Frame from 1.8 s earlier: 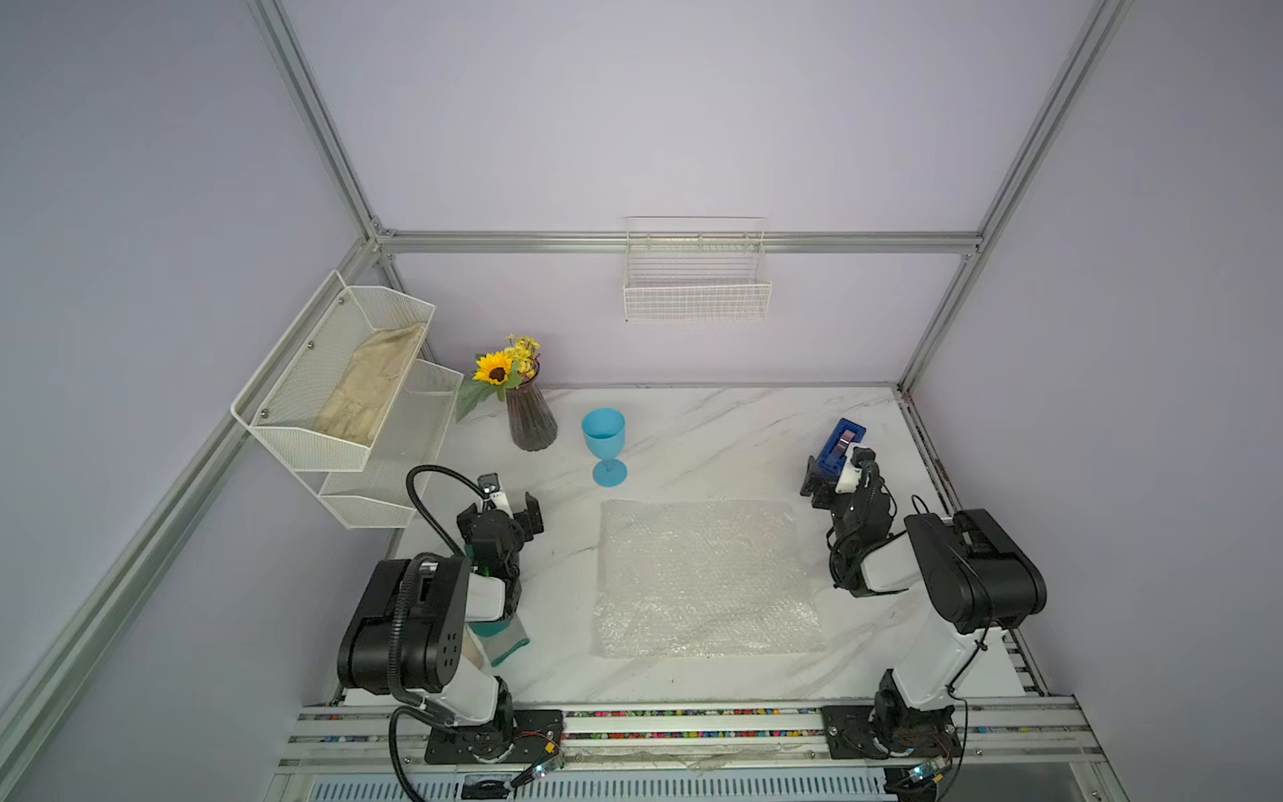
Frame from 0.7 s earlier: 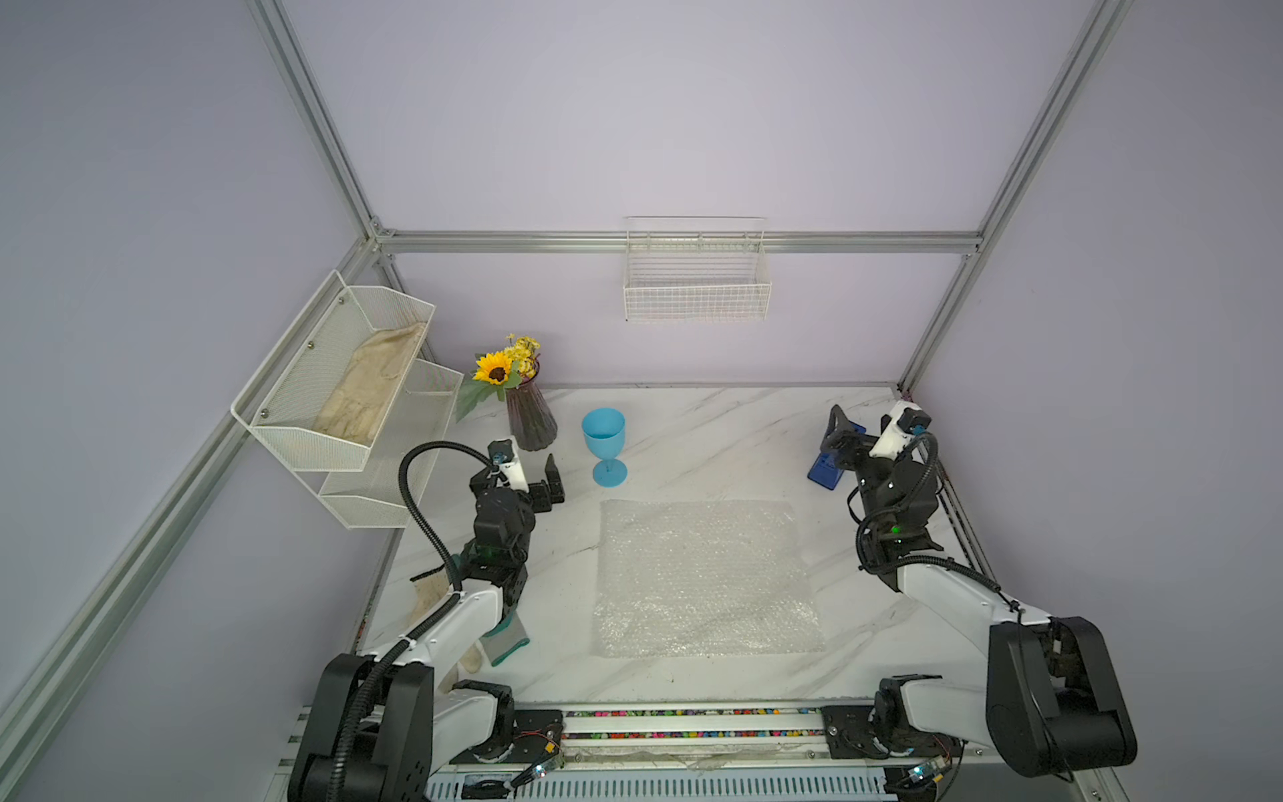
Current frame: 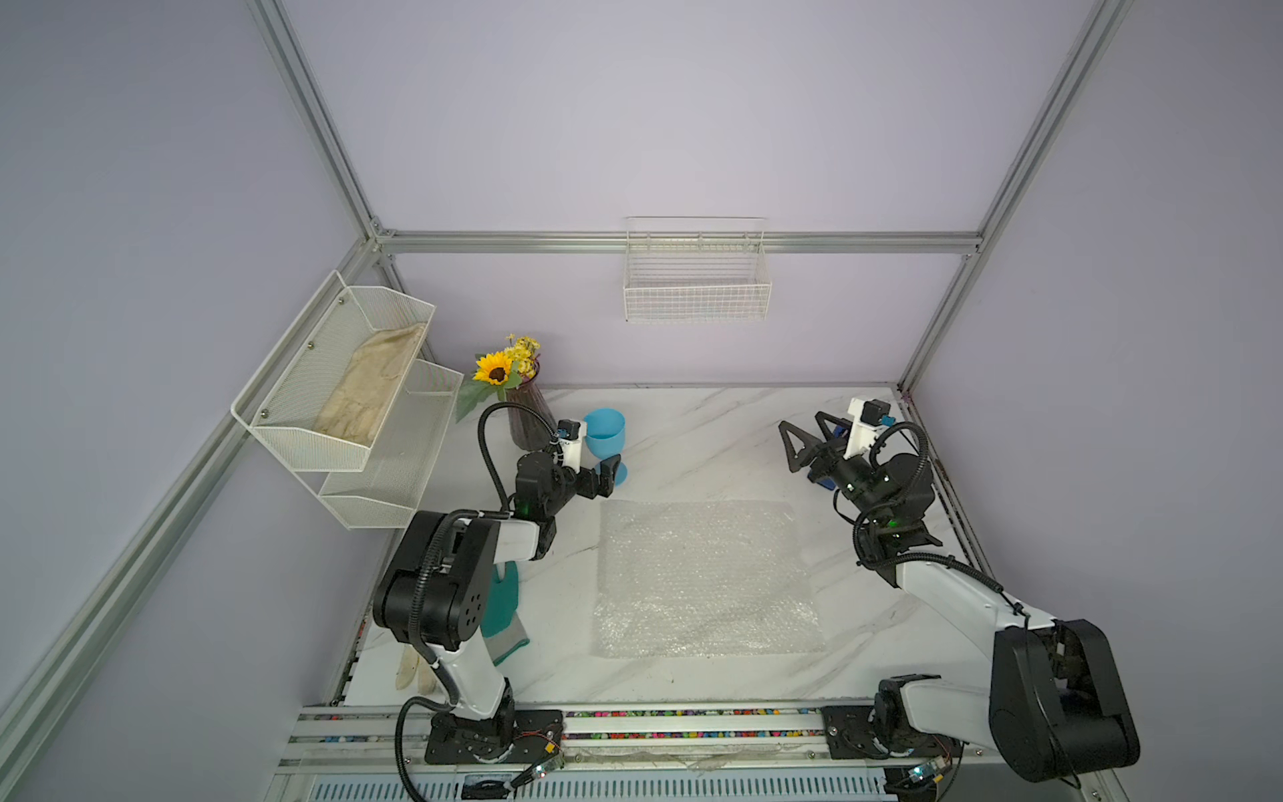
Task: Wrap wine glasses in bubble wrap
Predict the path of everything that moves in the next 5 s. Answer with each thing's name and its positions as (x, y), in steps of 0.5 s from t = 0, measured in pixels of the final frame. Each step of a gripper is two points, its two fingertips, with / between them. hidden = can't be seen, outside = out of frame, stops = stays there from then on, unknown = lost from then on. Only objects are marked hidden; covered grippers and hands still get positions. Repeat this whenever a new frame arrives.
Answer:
blue plastic wine glass: (605, 443) (613, 449) (621, 456) (633, 507) (637, 572) (629, 588) (629, 584) stops
robot's left gripper: (579, 444)/(619, 457) (591, 421)/(623, 434) (608, 410)/(638, 419) (620, 491)/(650, 492) (627, 557)/(657, 554) (619, 564)/(649, 559) (617, 567)/(651, 560) (592, 539)/(638, 528) (577, 587)/(605, 577) (589, 611)/(609, 601) (601, 612)/(611, 607)
robot's right gripper: (782, 424)/(816, 415) (779, 427)/(813, 416) (780, 414)/(813, 406) (784, 405)/(815, 409) (768, 428)/(792, 438) (759, 439)/(784, 450) (756, 444)/(782, 456) (733, 456)/(760, 469) (647, 531)/(671, 536) (626, 545)/(649, 550) (626, 544)/(649, 551)

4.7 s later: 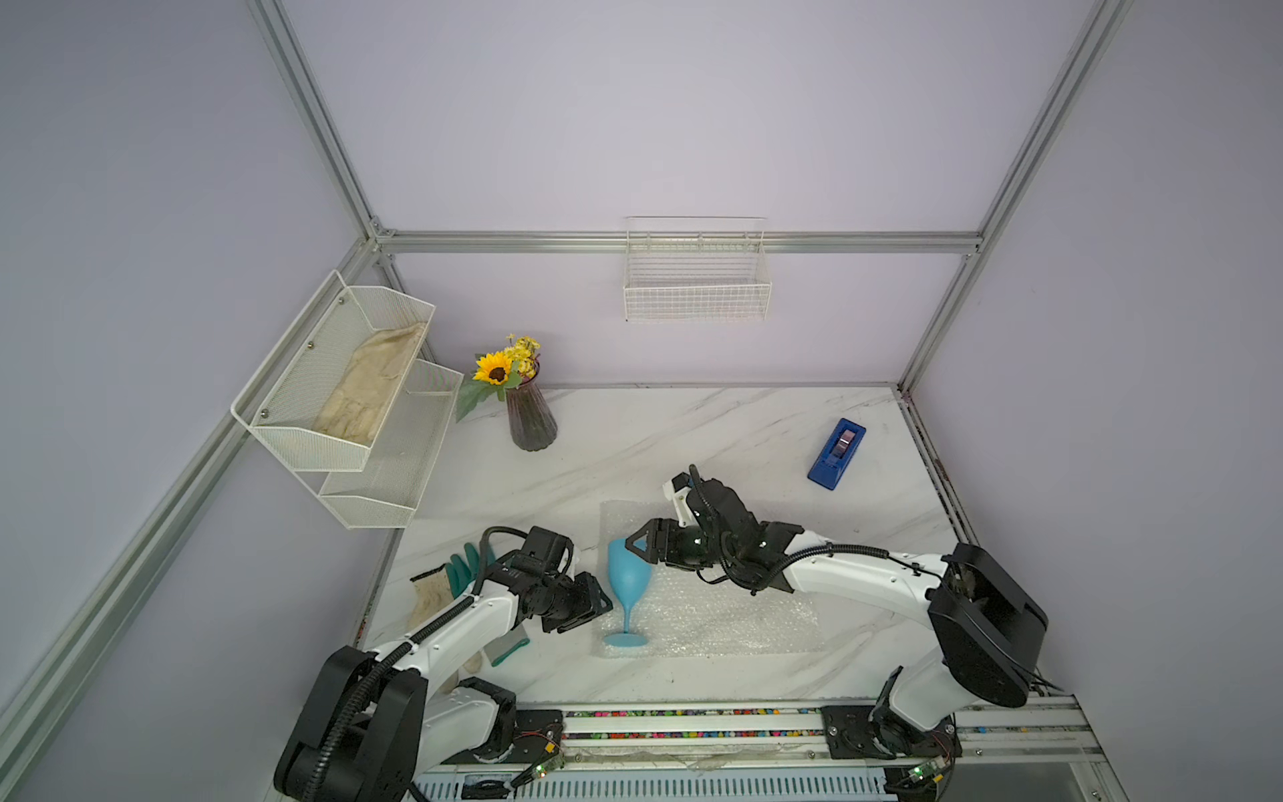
blue plastic wine glass: (629, 583) (643, 583) (656, 583) (670, 583) (690, 583) (707, 584) stops
clear bubble wrap sheet: (704, 579) (708, 578) (712, 577) (716, 575) (728, 573) (738, 571) stops
robot's left gripper: (592, 616)/(611, 606) (605, 612)/(612, 609) (618, 611)/(619, 611) (642, 595)/(643, 594) (682, 592)/(683, 592) (715, 592)/(716, 591) (734, 595)/(735, 595) (739, 593)/(741, 592) (700, 564)/(737, 559) (684, 552)/(726, 544) (681, 567)/(724, 559)
robot's right gripper: (626, 544)/(649, 550) (627, 546)/(649, 553) (653, 558)/(675, 568) (668, 554)/(689, 566) (697, 547)/(716, 561) (717, 541)/(734, 556) (727, 550)/(742, 561) (731, 565)/(734, 567) stops

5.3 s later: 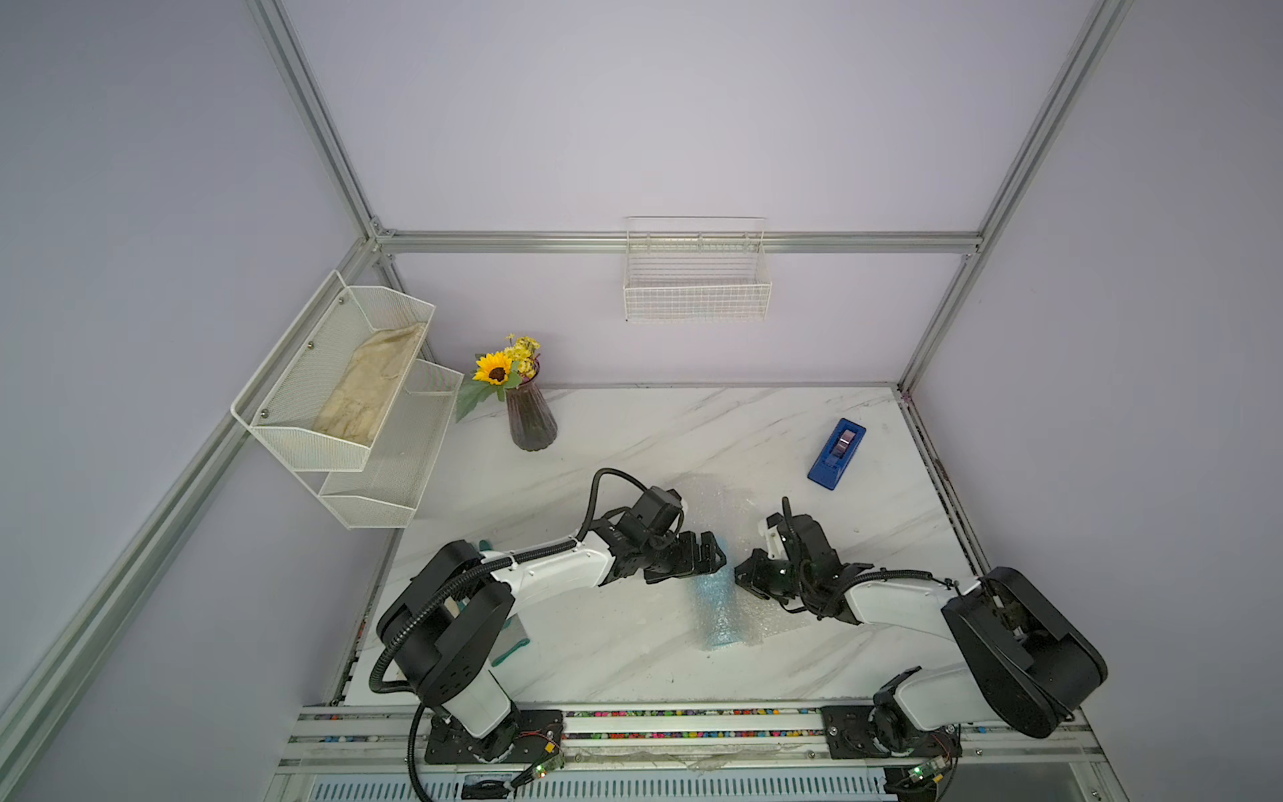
blue plastic wine glass: (716, 589) (712, 587) (710, 585) (692, 581) (658, 575) (648, 574) (639, 572) (646, 571) (656, 571) stops
clear bubble wrap sheet: (738, 567) (734, 567) (732, 565) (714, 563) (680, 559) (668, 558) stops
robot's left gripper: (682, 569)/(724, 561) (682, 572)/(725, 563) (690, 569)/(723, 562) (671, 563)/(706, 561) (640, 555)/(676, 562) (616, 546)/(648, 561) (615, 546)/(654, 565) (645, 536)/(690, 548) (644, 538)/(694, 544) (625, 530)/(675, 538) (635, 535)/(683, 543)
robot's right gripper: (730, 576)/(730, 576) (727, 576)/(727, 576) (720, 575)/(721, 575) (723, 564)/(735, 571) (730, 562)/(743, 569) (731, 563)/(744, 570) (730, 564)/(743, 571) (725, 564)/(738, 571) (710, 562)/(722, 570) (699, 551)/(710, 558) (693, 542)/(703, 548)

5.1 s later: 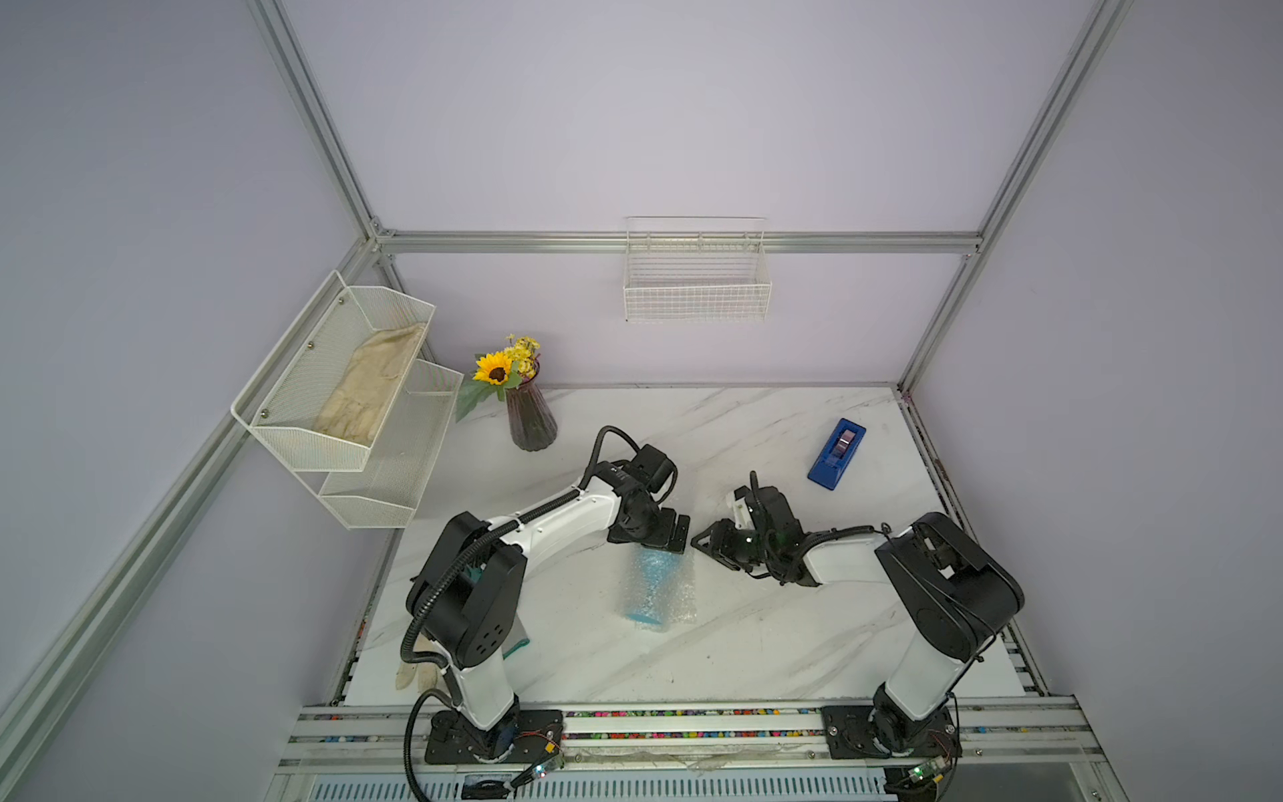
robot's left gripper: (636, 538)/(684, 545) (639, 544)/(676, 548) (647, 548)/(676, 544) (649, 549)/(672, 541) (635, 550)/(656, 540) (630, 552)/(651, 541) (630, 552)/(650, 540) (631, 552)/(651, 541) (639, 554)/(659, 544) (650, 556)/(669, 546) (638, 557)/(670, 544)
robot's right gripper: (693, 542)/(702, 548) (696, 537)/(706, 543) (701, 529)/(710, 536) (696, 527)/(706, 535) (687, 525)/(697, 534) (670, 525)/(682, 533) (665, 534)/(674, 540) (673, 552)/(676, 554) (675, 549)/(675, 550) stops

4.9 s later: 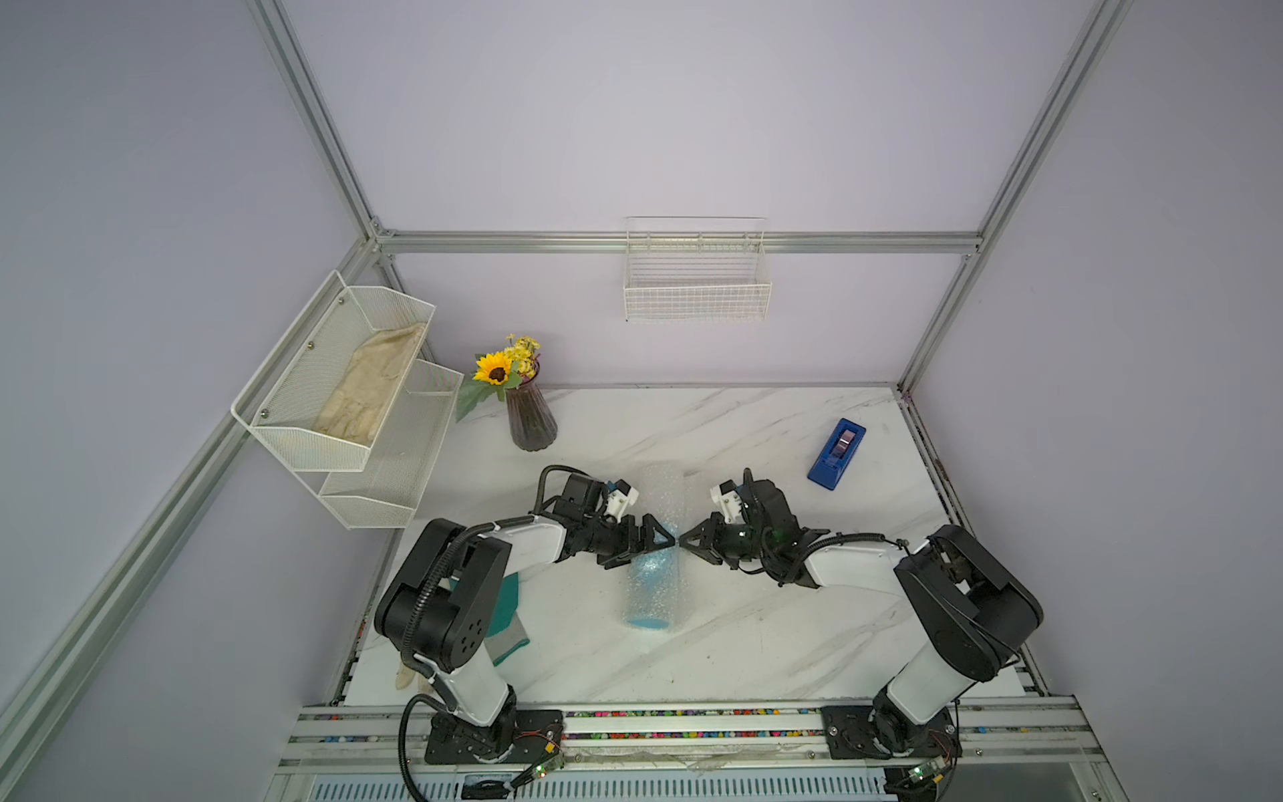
blue plastic wine glass: (654, 573) (648, 573) (644, 578) (641, 578) (629, 579) (628, 581) (629, 583) (628, 587) stops
clear bubble wrap sheet: (655, 547) (649, 549) (642, 554) (637, 555) (630, 557) (627, 559) (624, 561) (622, 563) stops
robot's left gripper: (642, 556)/(673, 543) (626, 559)/(662, 546) (618, 563)/(656, 551) (619, 553)/(652, 537) (608, 549)/(640, 530) (607, 556)/(636, 536) (604, 557)/(637, 544) (602, 561)/(637, 549) (584, 582)/(624, 566) (589, 591)/(626, 567) (598, 590)/(633, 567)
robot's right gripper: (677, 541)/(679, 543) (674, 540)/(675, 542) (662, 536)/(665, 538) (652, 538)/(655, 540) (643, 544)/(646, 545) (633, 544)/(643, 548) (629, 541)/(640, 547) (629, 540)/(640, 547) (626, 542)/(637, 549) (621, 547)/(632, 554) (614, 549)/(625, 556)

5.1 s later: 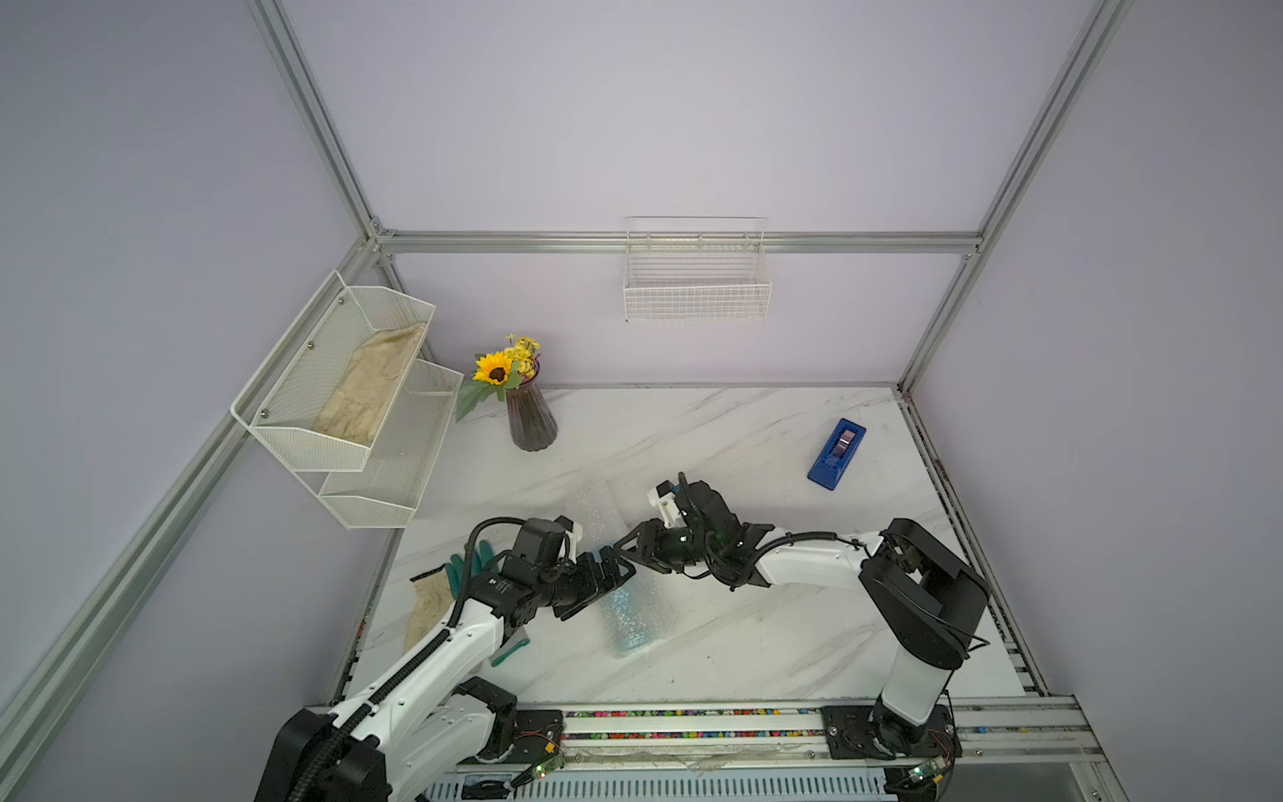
blue plastic wine glass: (621, 593) (618, 593) (618, 592) (638, 580) (668, 564) (682, 556) (690, 551) stops
clear bubble wrap sheet: (615, 567) (614, 567) (613, 567) (640, 562) (671, 548) (686, 540) (694, 535) stops
robot's left gripper: (597, 594)/(633, 571) (592, 608)/(625, 589) (600, 596)/(625, 587) (627, 597)/(646, 596) (658, 579)/(672, 582) (674, 568)/(686, 571) (680, 563)/(692, 566) stops
robot's right gripper: (614, 549)/(625, 556) (614, 549)/(625, 556) (623, 543)/(635, 550) (690, 493)/(700, 502) (804, 461)/(813, 472) (847, 476)/(856, 488) (842, 452)/(849, 463) (833, 447)/(838, 456) (835, 450)/(835, 451) (836, 446)/(836, 447) (827, 472)/(827, 473)

